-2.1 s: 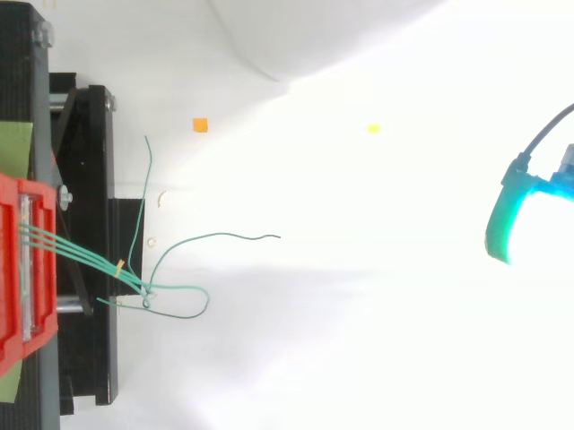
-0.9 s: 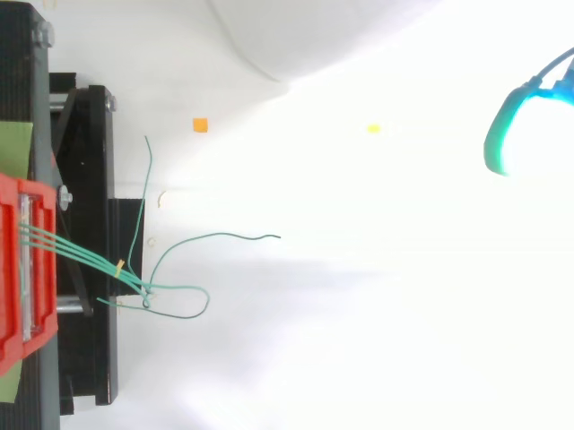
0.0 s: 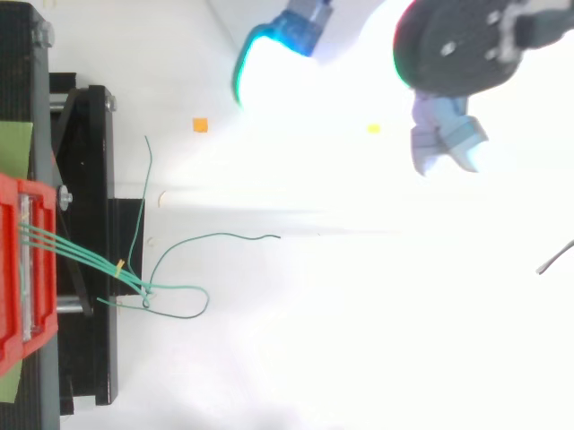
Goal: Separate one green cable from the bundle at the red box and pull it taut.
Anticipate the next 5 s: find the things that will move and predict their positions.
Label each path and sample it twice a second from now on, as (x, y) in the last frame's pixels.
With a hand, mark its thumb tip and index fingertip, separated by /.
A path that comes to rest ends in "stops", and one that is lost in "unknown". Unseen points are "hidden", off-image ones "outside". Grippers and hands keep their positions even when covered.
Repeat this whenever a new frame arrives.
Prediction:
green cable with hooked end: (128, 279) (128, 279) (128, 279) (128, 279) (128, 279) (128, 279) (135, 276) (145, 269) (152, 258) (159, 251) (160, 237)
green cable: (117, 263) (117, 263) (117, 263) (117, 263) (117, 263) (117, 263) (125, 264) (134, 260) (136, 250) (139, 242) (136, 230)
green cable with yellow tag: (150, 277) (150, 277) (150, 277) (150, 277) (150, 277) (150, 277) (159, 279) (171, 279) (176, 271) (181, 257) (181, 245)
five-fingered robot hand: (399, 64)/(260, 113) (254, 172)/(183, 169) (176, 264)/(124, 271) (152, 297)/(105, 310) (136, 307)/(96, 330) (134, 283)/(102, 318) (128, 276)/(120, 323) (122, 269)/(137, 329) (120, 244)/(143, 322) (146, 299)/(158, 313) (130, 166)/(166, 300)

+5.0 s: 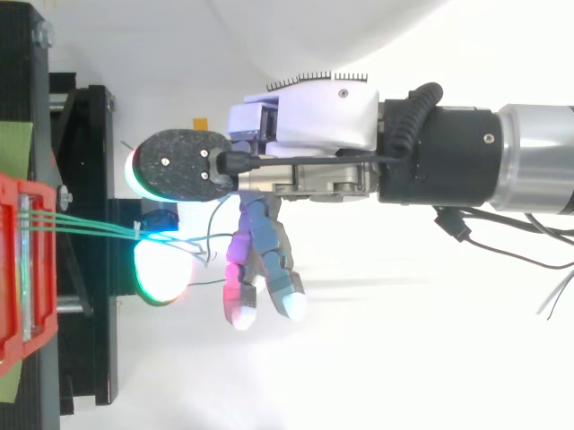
green cable with hooked end: (160, 237) (155, 222) (150, 207) (131, 252) (135, 262) (118, 277) (115, 290) (114, 292) (107, 303) (117, 298) (119, 301)
green cable: (136, 230) (133, 217) (129, 204) (108, 238) (118, 251) (109, 264) (109, 278) (108, 280) (105, 292) (109, 288) (111, 290)
green cable with yellow tag: (181, 245) (177, 232) (173, 219) (148, 254) (160, 269) (147, 280) (143, 294) (140, 297) (141, 310) (143, 294) (149, 303)
five-fingered robot hand: (130, 166)/(166, 300) (131, 167)/(163, 278) (133, 167)/(160, 255) (125, 199)/(151, 233) (117, 129)/(145, 241) (88, 204)/(114, 274) (87, 246)/(111, 300) (100, 244)/(111, 305) (102, 226)/(96, 312) (142, 216)/(128, 309) (154, 212)/(131, 314)

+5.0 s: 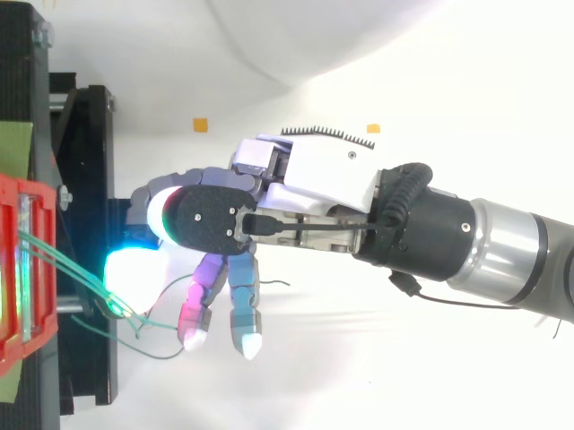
green cable with hooked end: (119, 301) (119, 287) (120, 291) (117, 293) (116, 298) (120, 309) (131, 317) (134, 318) (135, 318) (139, 319) (145, 321)
green cable: (111, 290) (108, 275) (110, 277) (110, 281) (110, 287) (113, 297) (122, 305) stops
green cable with yellow tag: (149, 303) (142, 284) (146, 291) (145, 295) (144, 300) (147, 310) (158, 318) (161, 320) stops
five-fingered robot hand: (154, 212)/(131, 314) (166, 184)/(138, 284) (165, 161)/(126, 254) (148, 230)/(108, 276) (127, 312)/(91, 310) (113, 351)/(86, 340) (112, 371)/(95, 351) (114, 366)/(98, 353) (116, 349)/(99, 353) (102, 352)/(100, 354) (91, 358)/(102, 356)

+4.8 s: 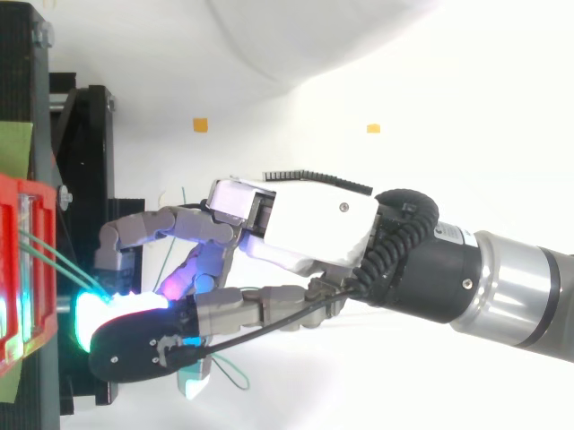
green cable with hooked end: (142, 320) (150, 322) (161, 318) (176, 309) (194, 306) (213, 303) (228, 300) (235, 298) (238, 301) (238, 301) (231, 297)
green cable: (124, 306) (124, 306) (131, 303) (147, 294) (163, 293) (179, 292) (192, 290) (197, 289) (197, 290) (196, 289) (194, 286)
green cable with yellow tag: (163, 322) (165, 322) (173, 314) (187, 306) (201, 305) (216, 304) (228, 302) (235, 302) (237, 305) (200, 305) (104, 301)
five-fingered robot hand: (91, 357)/(101, 356) (91, 358)/(103, 357) (97, 358)/(107, 349) (119, 352)/(133, 341) (149, 354)/(164, 338) (179, 356)/(195, 335) (204, 356)/(220, 332) (215, 359)/(230, 330) (219, 370)/(230, 329) (221, 376)/(231, 326) (215, 374)/(235, 320)

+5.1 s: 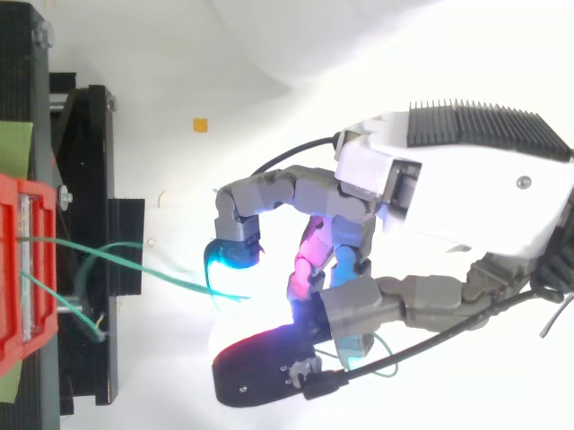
green cable with hooked end: (230, 297) (238, 288) (239, 288) (251, 279) (251, 279) (246, 269) (249, 268) (254, 269) (252, 267) (251, 241) (253, 224)
green cable: (194, 286) (191, 293) (188, 293) (182, 292) (122, 275) (139, 288) (144, 288) (143, 286) (128, 276) (141, 288) (137, 286)
green cable with yellow tag: (85, 300) (112, 329) (132, 319) (97, 316) (99, 316) (120, 332) (121, 333) (118, 331) (107, 321) (115, 323) (112, 323)
five-fingered robot hand: (214, 374)/(236, 319) (222, 375)/(237, 322) (213, 378)/(237, 323) (226, 374)/(233, 323) (239, 411)/(240, 326) (218, 370)/(239, 327) (214, 369)/(234, 335) (216, 380)/(229, 345) (211, 345)/(228, 346) (210, 292)/(241, 300) (217, 279)/(242, 273)

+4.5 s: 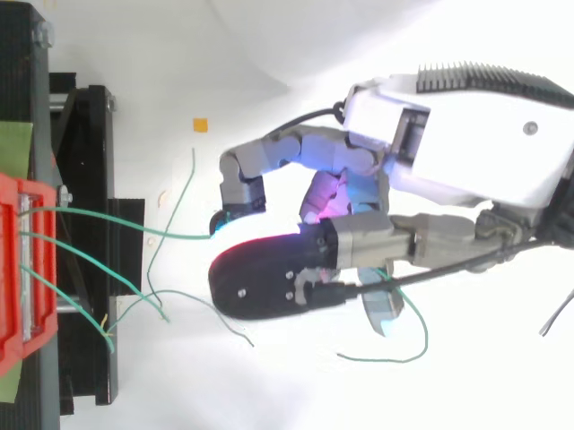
green cable with hooked end: (251, 237) (253, 224) (255, 210) (257, 209) (275, 201) (261, 201) (242, 203) (225, 204) (241, 202) (233, 203) (224, 204)
five-fingered robot hand: (210, 284)/(241, 295) (217, 279)/(243, 271) (224, 273)/(244, 248) (226, 278)/(242, 248) (225, 277)/(239, 250) stops

